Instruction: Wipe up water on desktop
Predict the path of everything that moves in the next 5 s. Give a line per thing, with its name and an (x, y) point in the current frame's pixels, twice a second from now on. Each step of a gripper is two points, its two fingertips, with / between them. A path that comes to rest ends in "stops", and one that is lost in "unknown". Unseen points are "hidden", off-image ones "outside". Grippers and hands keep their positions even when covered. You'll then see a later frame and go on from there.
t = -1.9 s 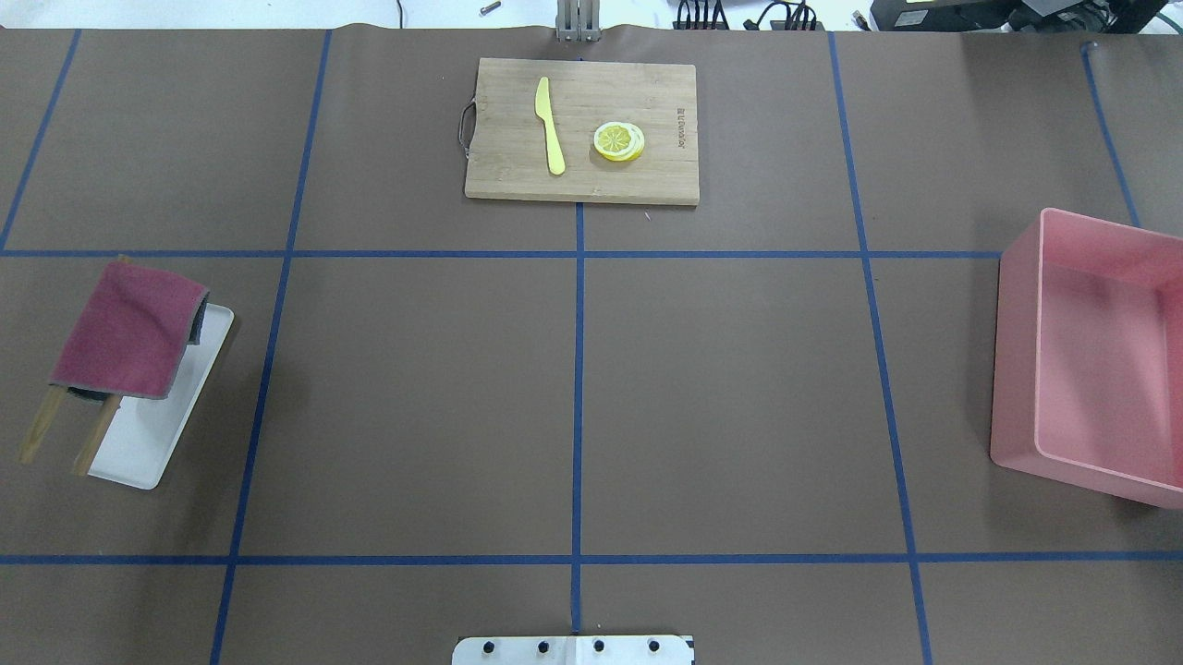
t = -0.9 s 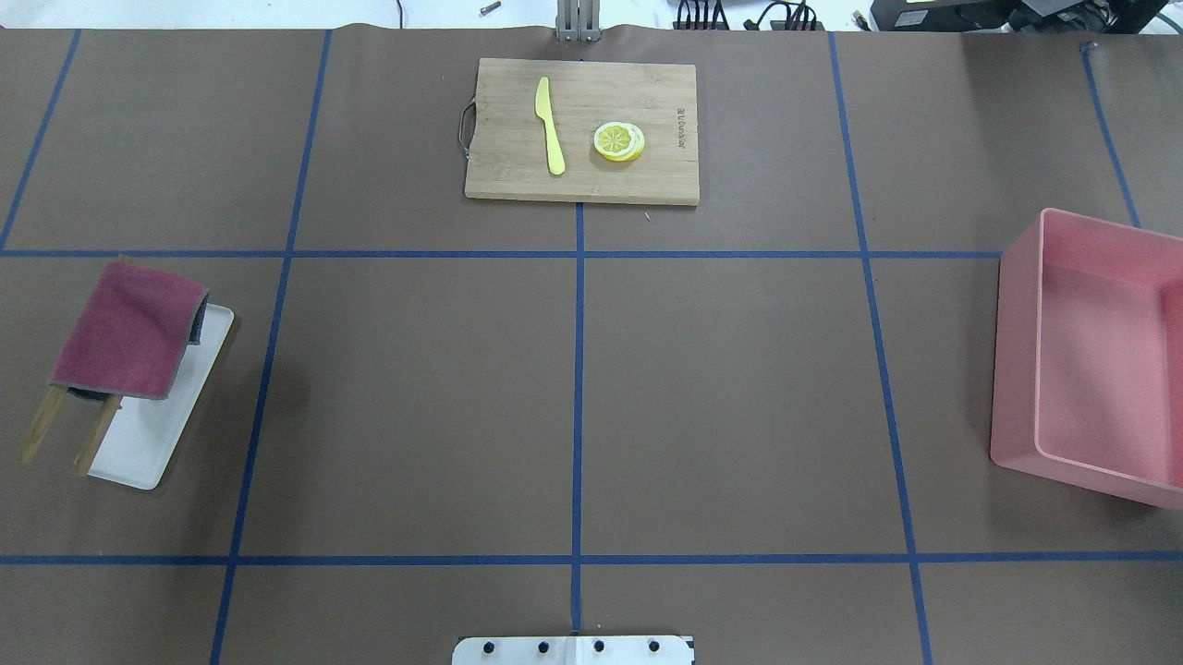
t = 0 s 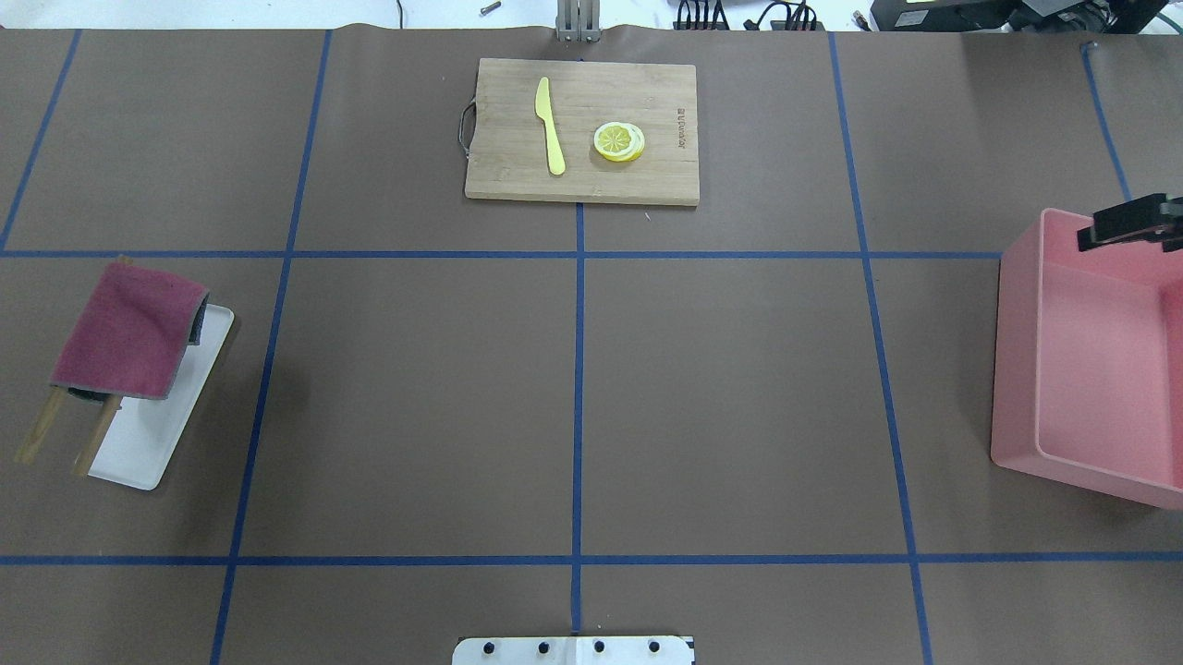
pink cloth: (131, 331) (131, 331) (135, 331) (137, 331) (135, 329) (135, 329) (135, 329) (137, 326) (203, 233) (267, 167) (333, 173)
robot's left gripper: outside (41, 276)/(92, 283) (126, 269)/(147, 272) (130, 270)/(142, 271) (102, 257)/(142, 261) (114, 259)/(132, 260) (120, 260)/(127, 261) (116, 241)/(116, 241) (150, 132)/(150, 132) (262, 81)/(262, 81) (436, 127)/(436, 126)
robot's right gripper: (1090, 242)/(1168, 242) (965, 261)/(1041, 267) (951, 264)/(1027, 270) (946, 260)/(1022, 266) (944, 260)/(1019, 266) (943, 260)/(1019, 265) (943, 260)/(1019, 266) (896, 232)/(972, 234) (688, 216)/(763, 202) (538, 243)/(612, 225) (467, 237)/(536, 221)

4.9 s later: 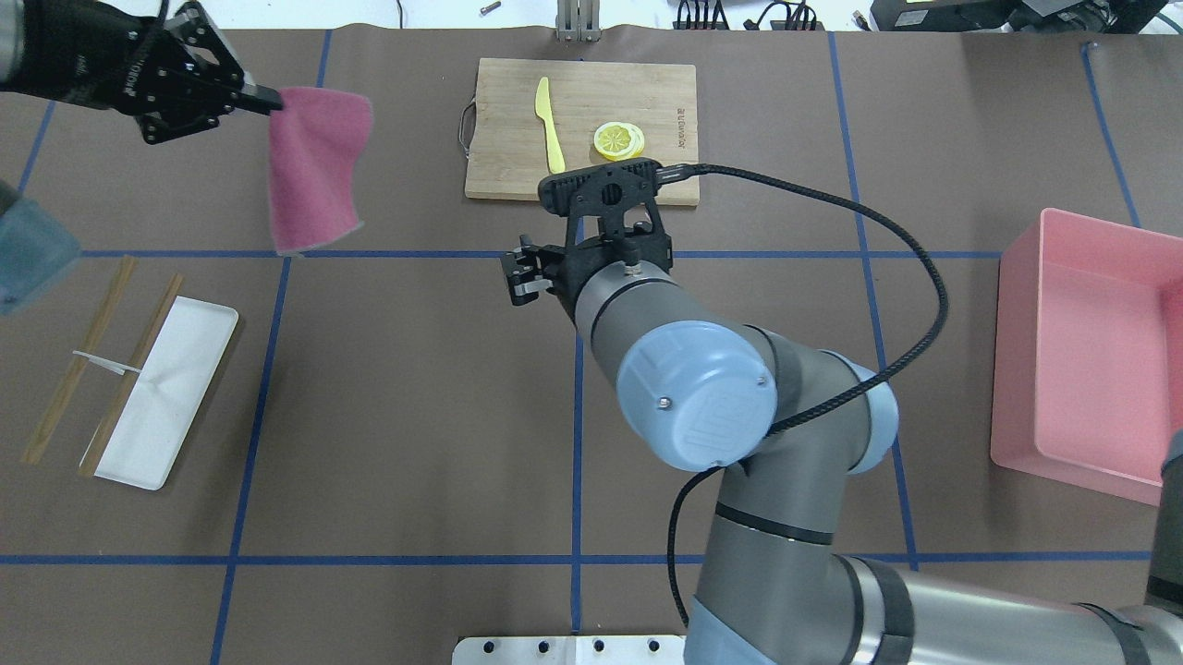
pink cloth: (316, 168) (458, 213) (502, 216) (516, 215) (514, 216) (521, 225) (521, 250) (558, 253) (669, 252) (779, 309) (806, 353)
robot's left gripper: (419, 122)/(419, 121) (487, 140)/(487, 139) (492, 134)/(493, 134) (499, 122)/(499, 122) (491, 134)/(491, 134) (496, 148)/(496, 148) (474, 147)/(476, 144) (260, 128)/(306, 68) outside/(39, 102) outside outside
robot's right gripper: (471, 236)/(540, 221) (456, 248)/(530, 230) (424, 299)/(513, 275) (430, 335)/(516, 309) (464, 303)/(530, 285) (489, 287)/(516, 280) (531, 284)/(534, 284) (582, 266)/(585, 265) (684, 253)/(687, 252) (798, 295)/(801, 294) (824, 338)/(826, 338)

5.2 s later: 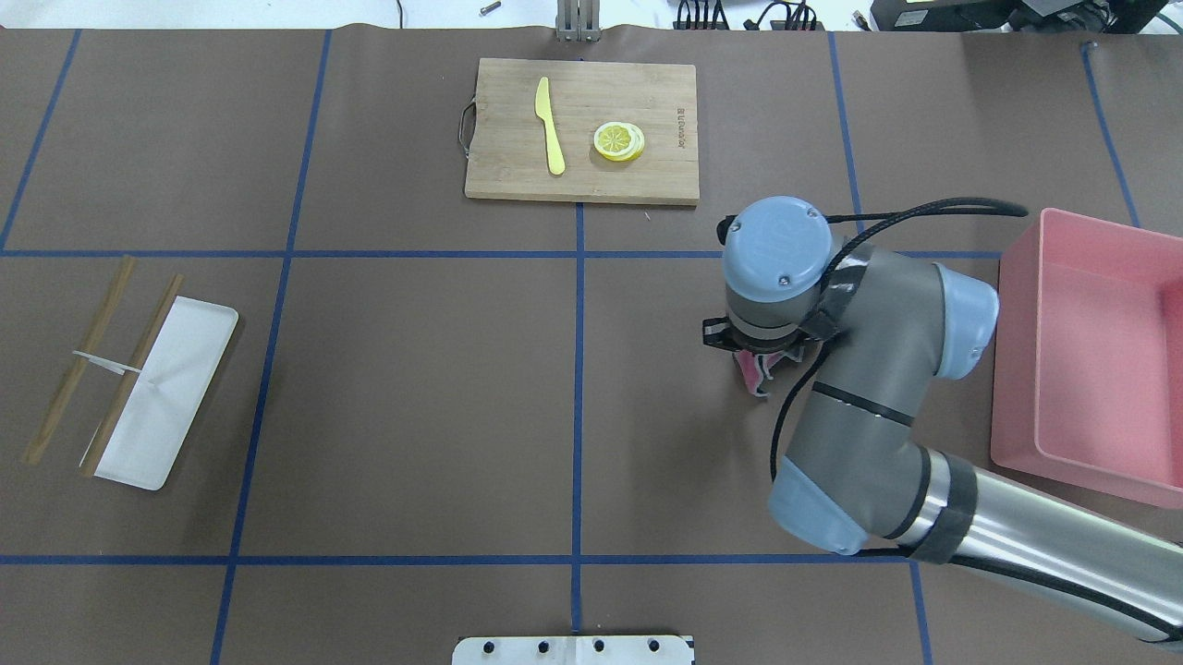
pink cloth: (767, 358) (581, 357) (675, 382) (823, 413) (758, 397) (653, 385) (742, 304) (1005, 291) (1108, 386) (1090, 394) (1085, 397)
robot's right gripper: (756, 348)/(759, 348) (577, 349)/(579, 350) (671, 386)/(673, 387) (863, 419)/(866, 419) (782, 392)/(784, 392) (608, 359)/(610, 360) (772, 312)/(775, 312) (1050, 297)/(1054, 297) outside outside outside

